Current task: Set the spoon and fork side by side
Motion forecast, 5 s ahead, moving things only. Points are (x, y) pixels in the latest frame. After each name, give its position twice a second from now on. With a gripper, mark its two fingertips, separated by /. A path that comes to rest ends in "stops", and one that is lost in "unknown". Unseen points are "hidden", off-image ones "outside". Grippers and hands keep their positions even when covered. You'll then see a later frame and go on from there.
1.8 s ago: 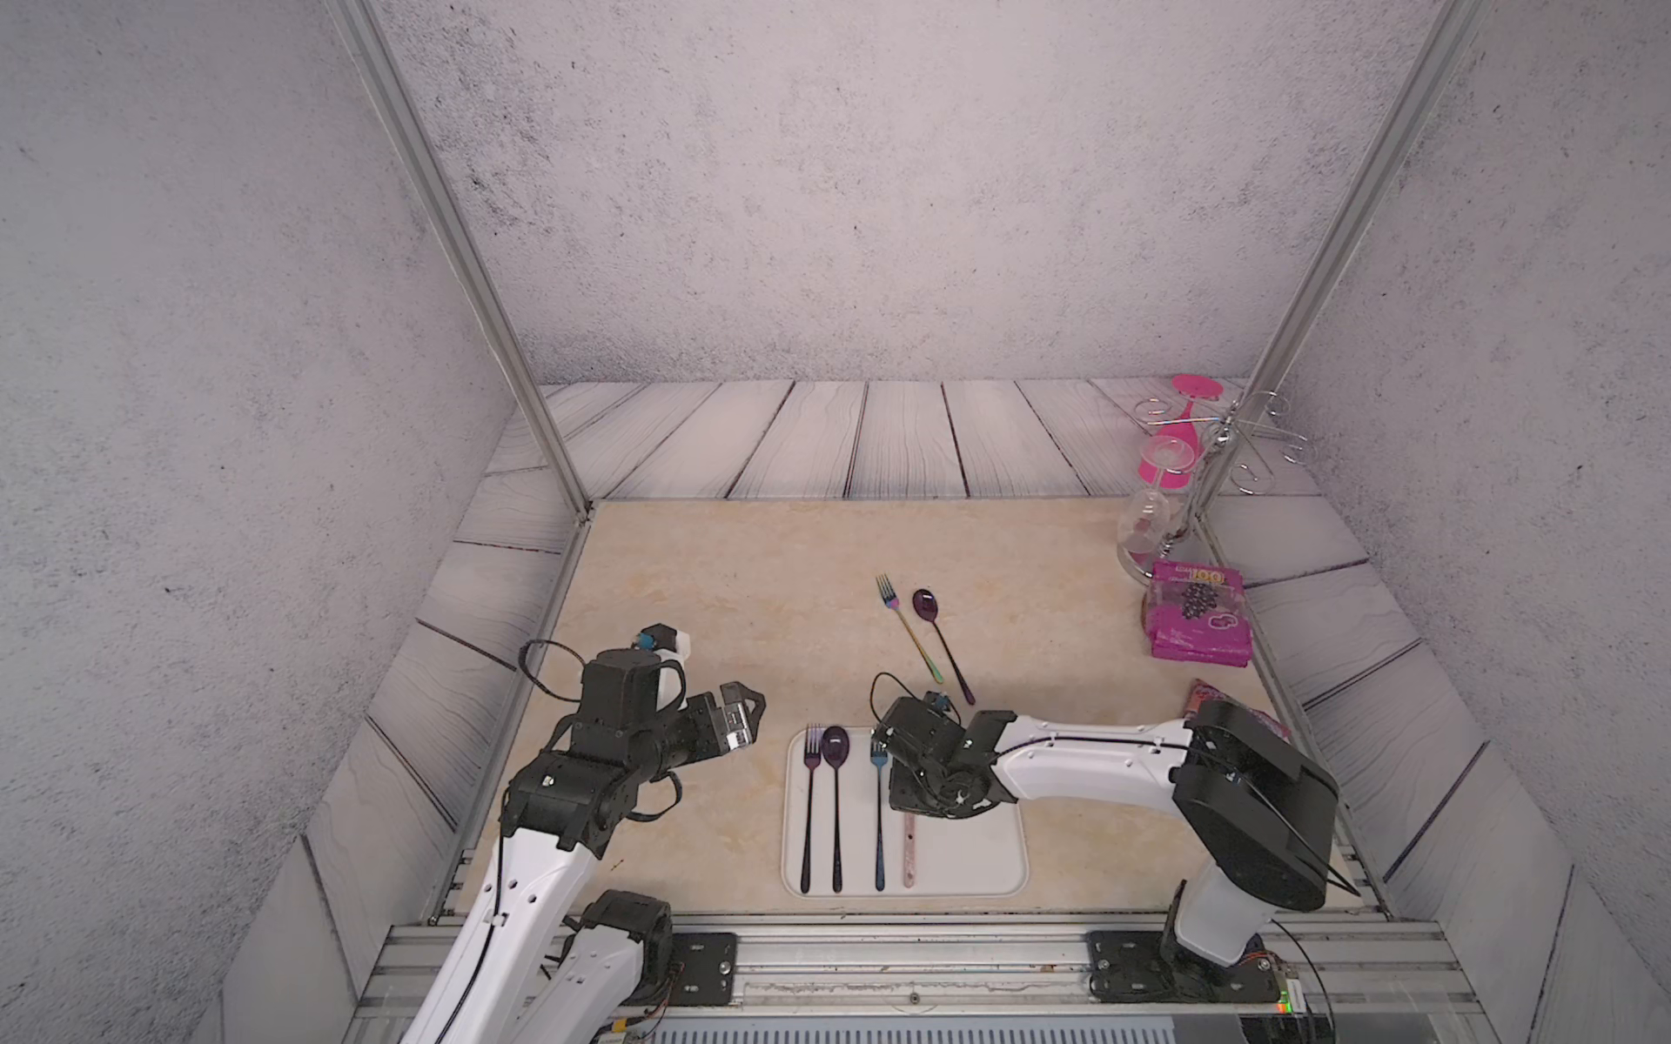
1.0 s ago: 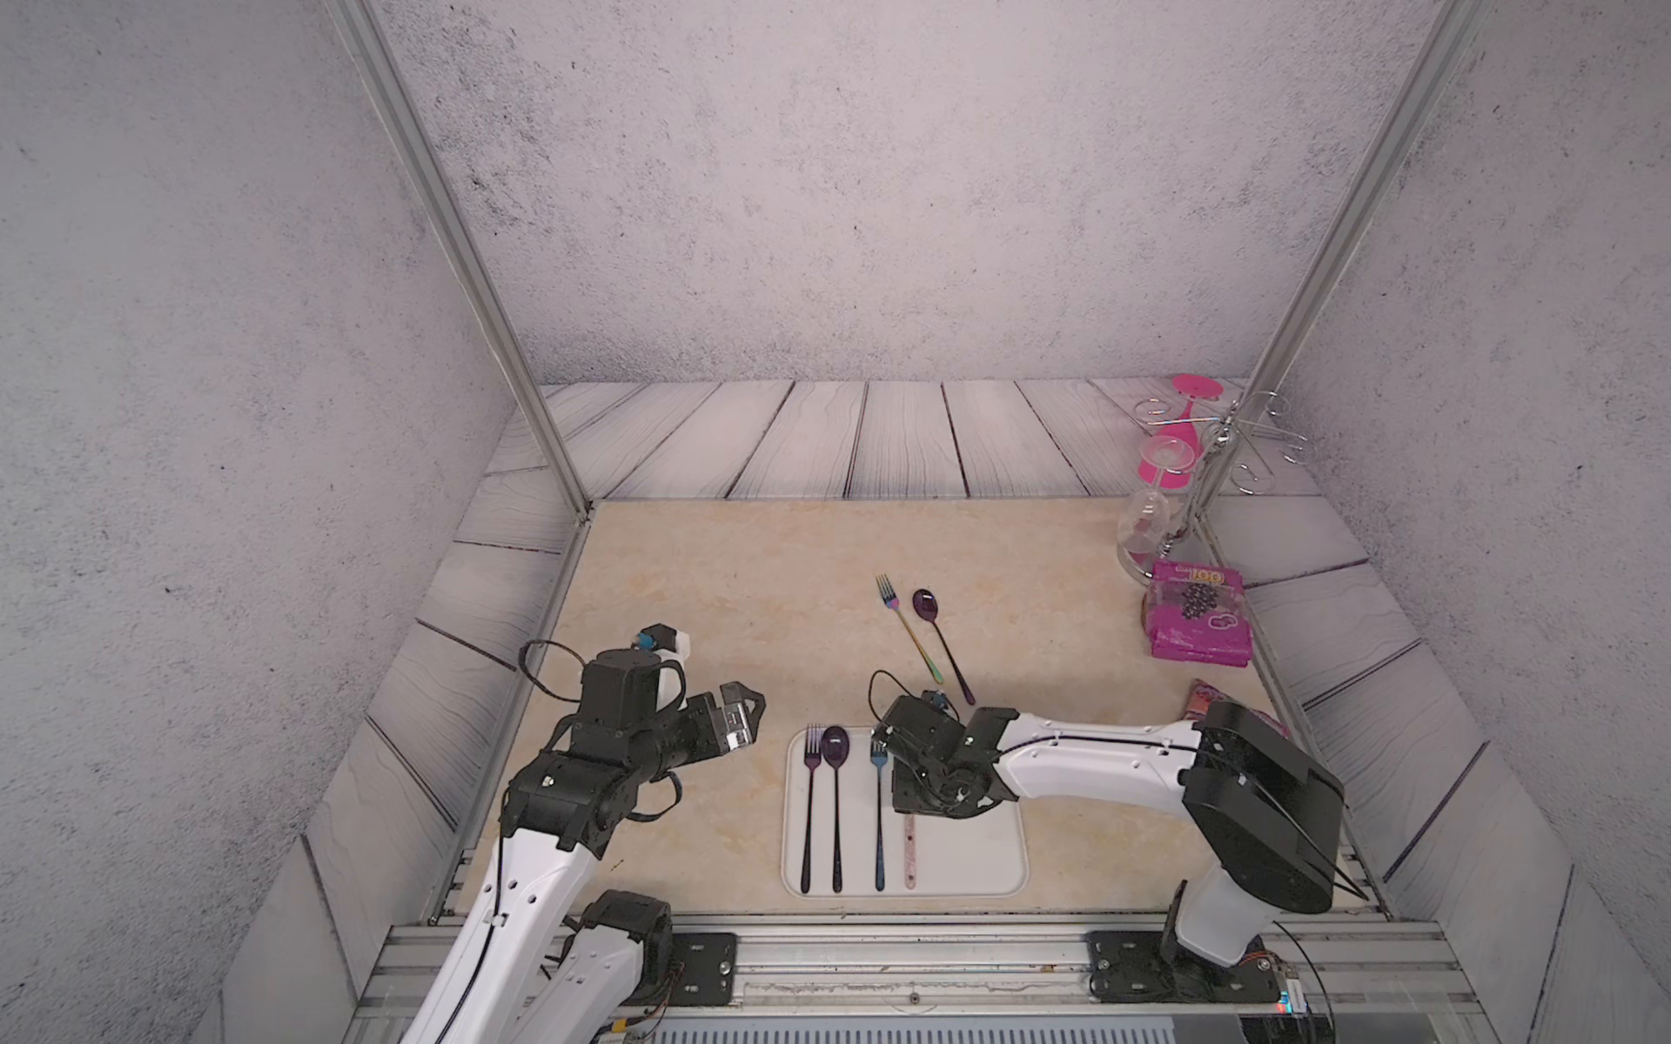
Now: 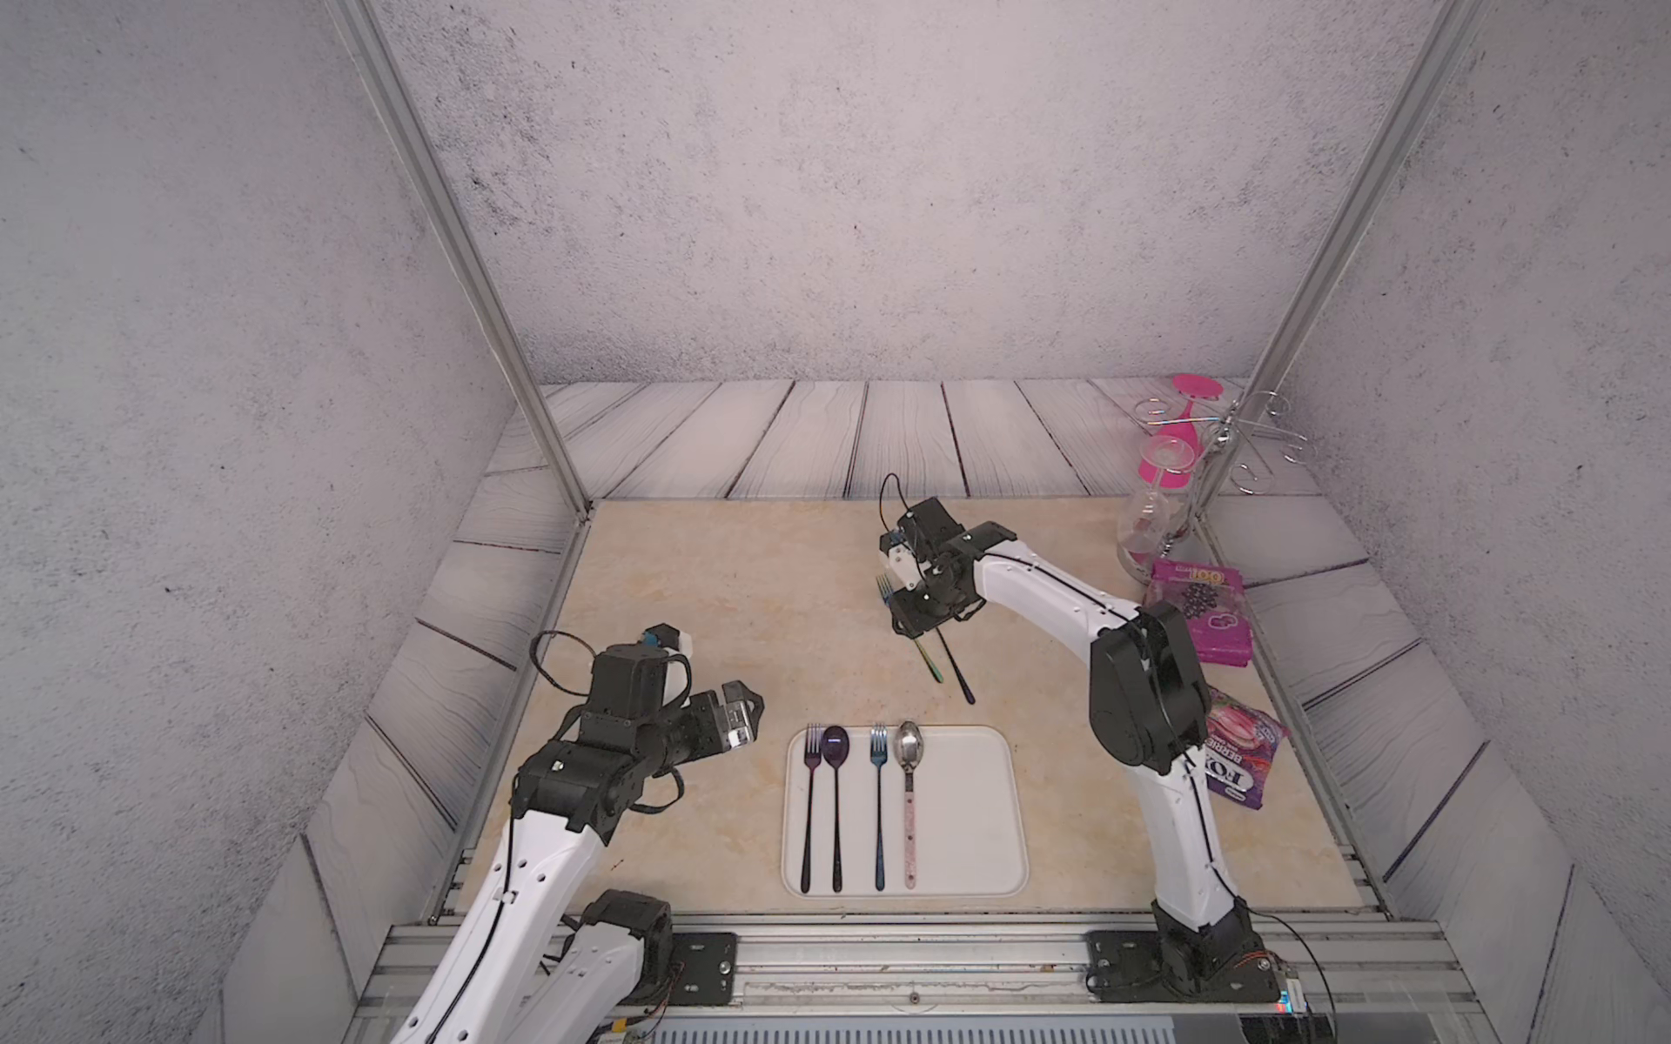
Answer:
iridescent fork: (909, 626) (909, 628) (909, 629) (916, 600) (977, 749) (953, 804) stops
robot's right gripper: (897, 629)/(920, 616) (897, 632)/(912, 625) (902, 624)/(902, 624) (913, 593)/(913, 593) (975, 732)/(975, 732) (955, 790)/(955, 790) (954, 794)/(954, 794) (947, 791)/(947, 791) (940, 791)/(958, 794) (927, 728)/(960, 720) (929, 650)/(954, 639)

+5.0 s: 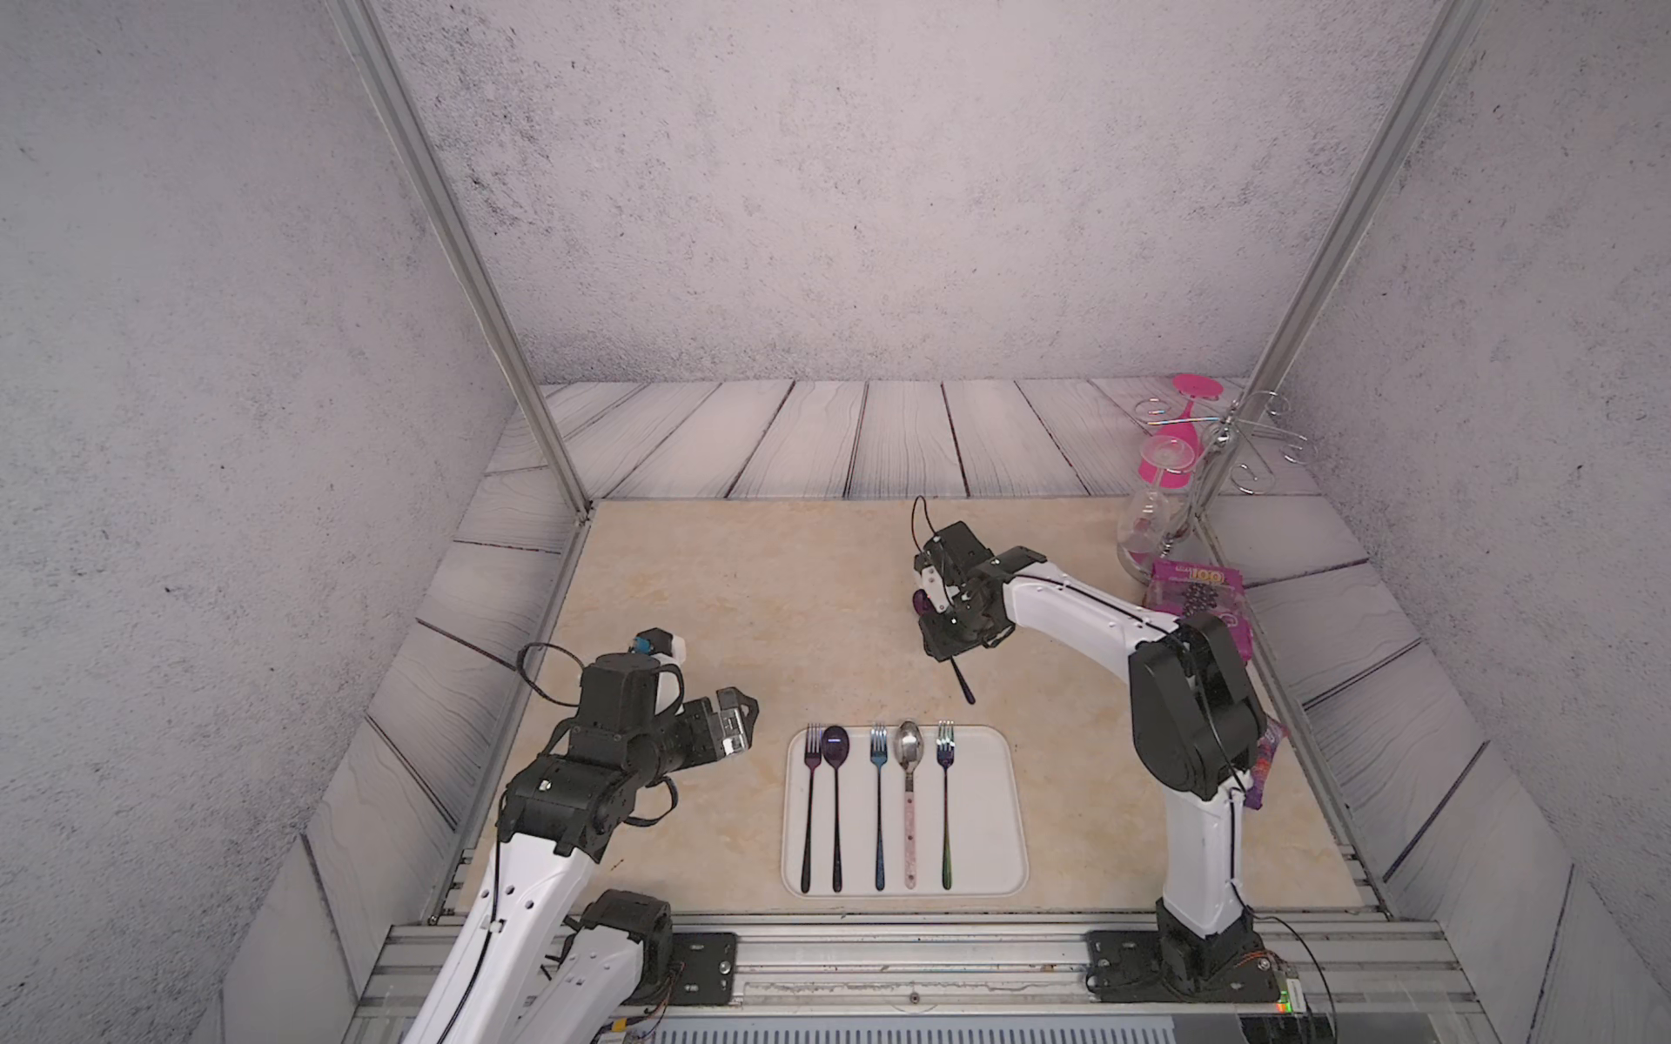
dark purple spoon: (940, 639) (940, 639) (940, 637) (977, 632) (1003, 696) (1005, 796) (998, 797) stops
robot's right gripper: (929, 650)/(954, 639) (930, 644)/(946, 637) (936, 632)/(936, 632) (951, 599)/(951, 599) (1006, 702)/(1006, 702) (991, 777)/(991, 777) (987, 787)/(987, 787) (991, 786)/(991, 786) (986, 788)/(989, 788) (962, 765)/(999, 761) (971, 787)/(997, 782)

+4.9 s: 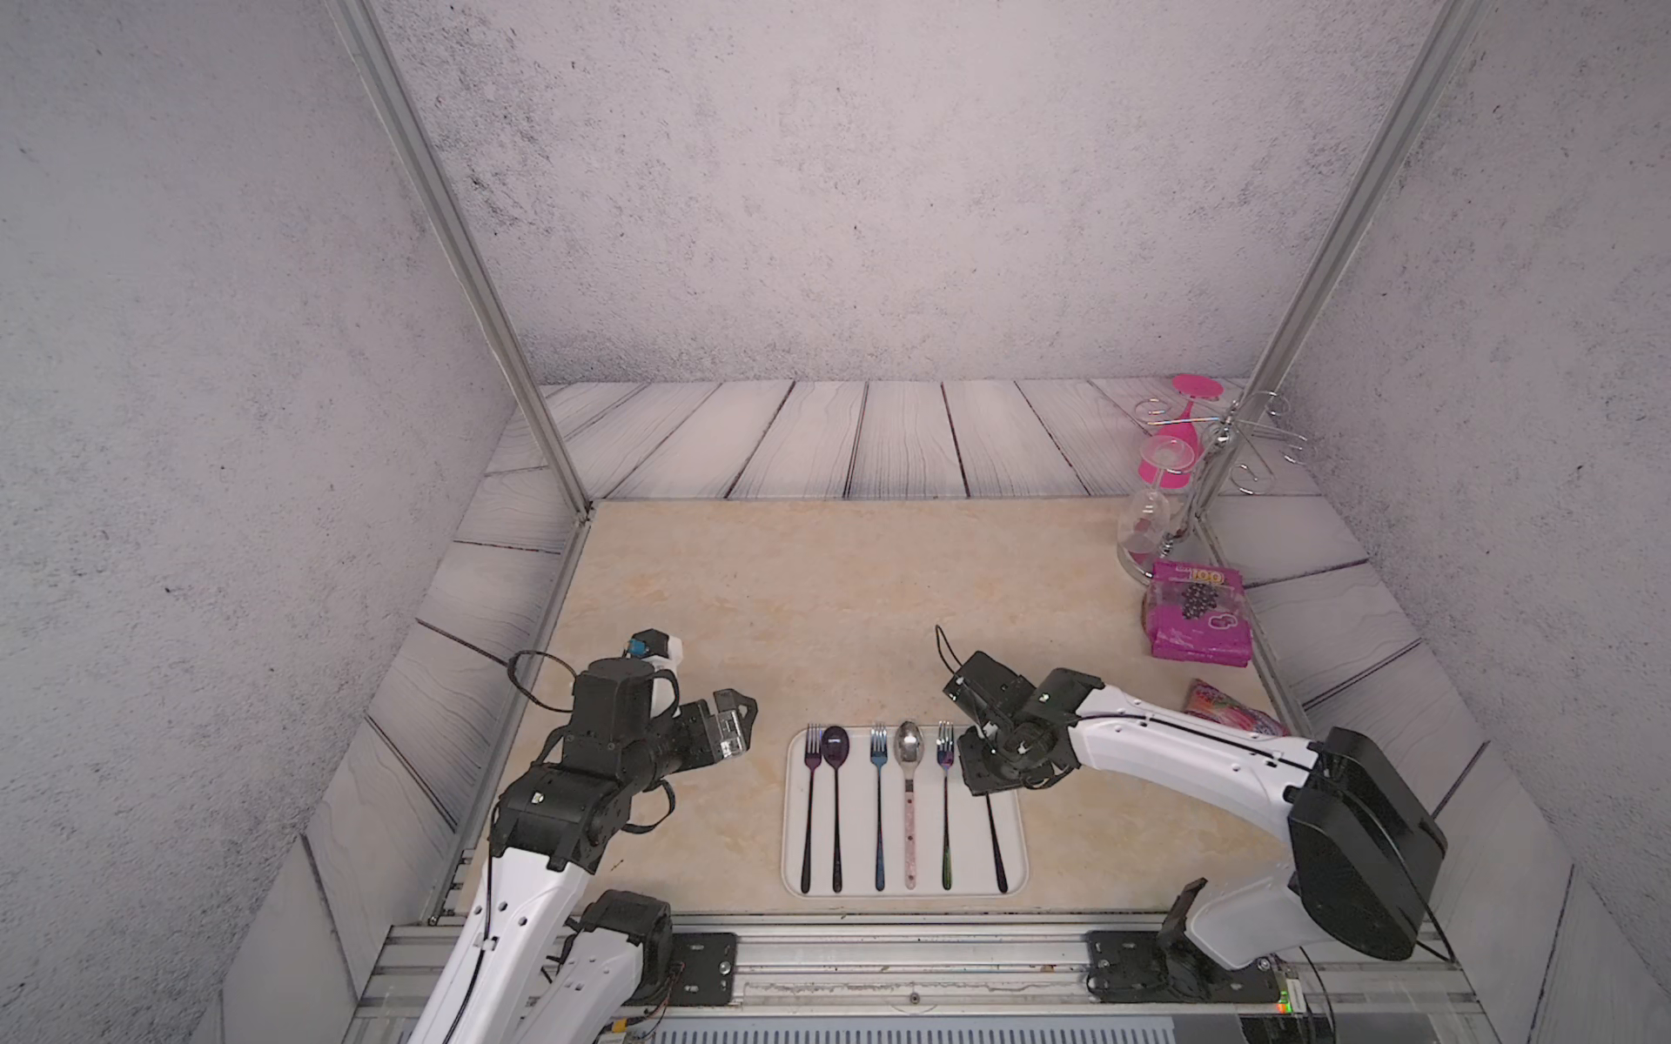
robot's left gripper: (689, 722)/(754, 705) (689, 722)/(754, 705) (689, 722)/(754, 706) (689, 722)/(754, 705) (689, 722)/(754, 705) (689, 722)/(754, 705) (689, 722)/(754, 705) (689, 722)/(754, 705) (690, 722)/(755, 706) (689, 722)/(754, 706) (665, 680)/(735, 663)
robot's right gripper: (968, 780)/(997, 774) (974, 794)/(996, 791) (980, 797)/(993, 796) (973, 794)/(981, 794) (976, 802)/(998, 802) (946, 813)/(967, 811) (943, 814)/(955, 813) (948, 815)/(955, 815) (954, 804)/(970, 803) (982, 796)/(1001, 794) (1034, 690)/(1106, 681)

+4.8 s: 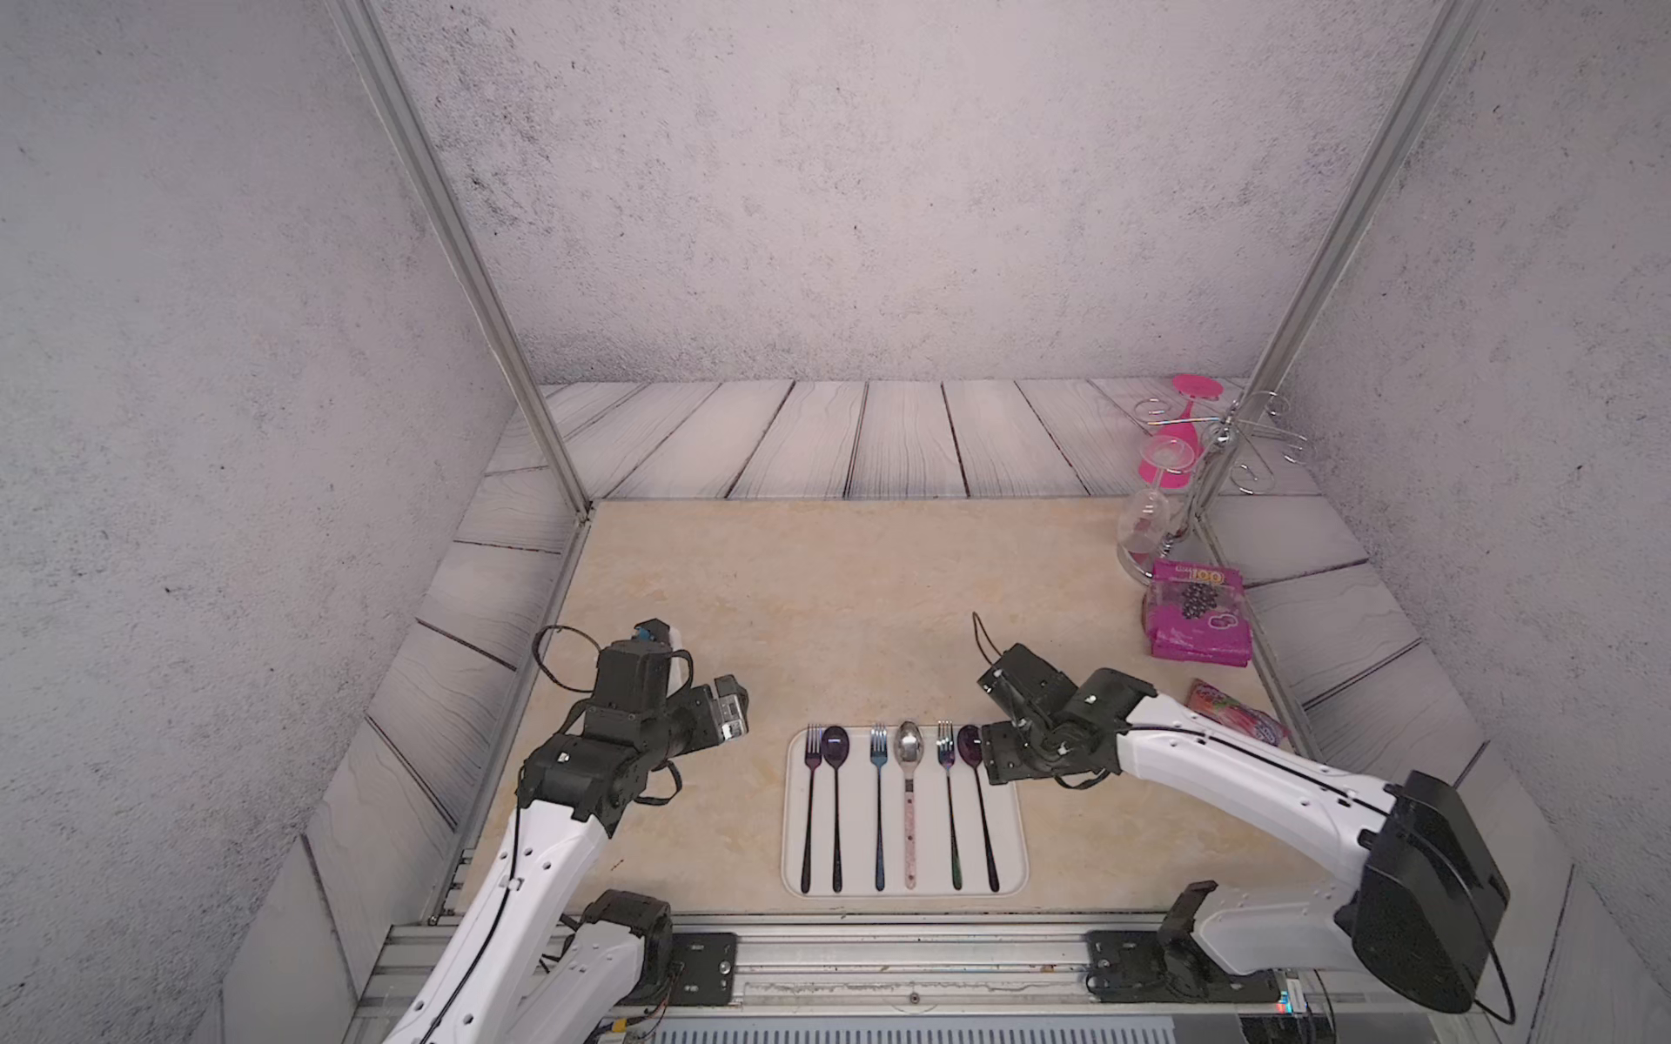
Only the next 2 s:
robot's left gripper: (677, 714)/(745, 695) (625, 651)/(699, 641) (617, 651)/(687, 644) (639, 651)/(703, 647) (637, 637)/(701, 632)
robot's right gripper: (991, 760)/(1044, 752) (1099, 637)/(1173, 637) (1091, 646)/(1157, 647) stops

